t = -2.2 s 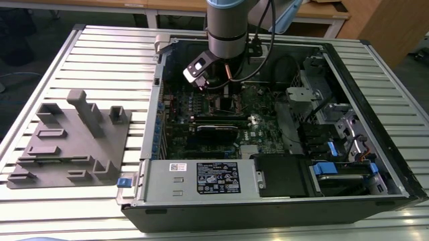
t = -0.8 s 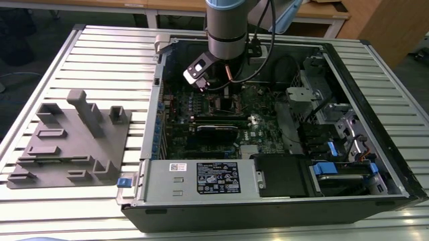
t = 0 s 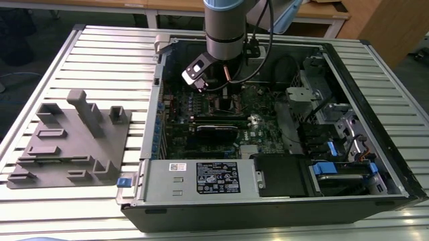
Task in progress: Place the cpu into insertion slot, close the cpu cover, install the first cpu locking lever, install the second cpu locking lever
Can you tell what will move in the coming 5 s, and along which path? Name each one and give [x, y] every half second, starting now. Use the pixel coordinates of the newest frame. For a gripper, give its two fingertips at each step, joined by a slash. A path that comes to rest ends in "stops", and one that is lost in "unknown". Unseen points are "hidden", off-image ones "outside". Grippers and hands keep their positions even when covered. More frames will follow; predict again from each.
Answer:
gripper: [224, 111]/[224, 99] [223, 111]/[223, 99] [223, 111]/[223, 99] [223, 112]/[223, 98] [224, 109]/[223, 95] [224, 108]/[224, 94] [224, 108]/[224, 94] [224, 106]/[224, 96] [224, 104]/[224, 99] stops

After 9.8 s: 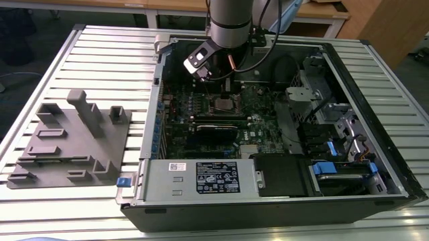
gripper: [225, 98]/[225, 98] [225, 98]/[225, 98] [225, 98]/[225, 98] [226, 96]/[226, 96] [226, 95]/[226, 95] [226, 95]/[226, 95] [227, 92]/[226, 92] [227, 89]/[227, 89] [227, 87]/[227, 87] stops

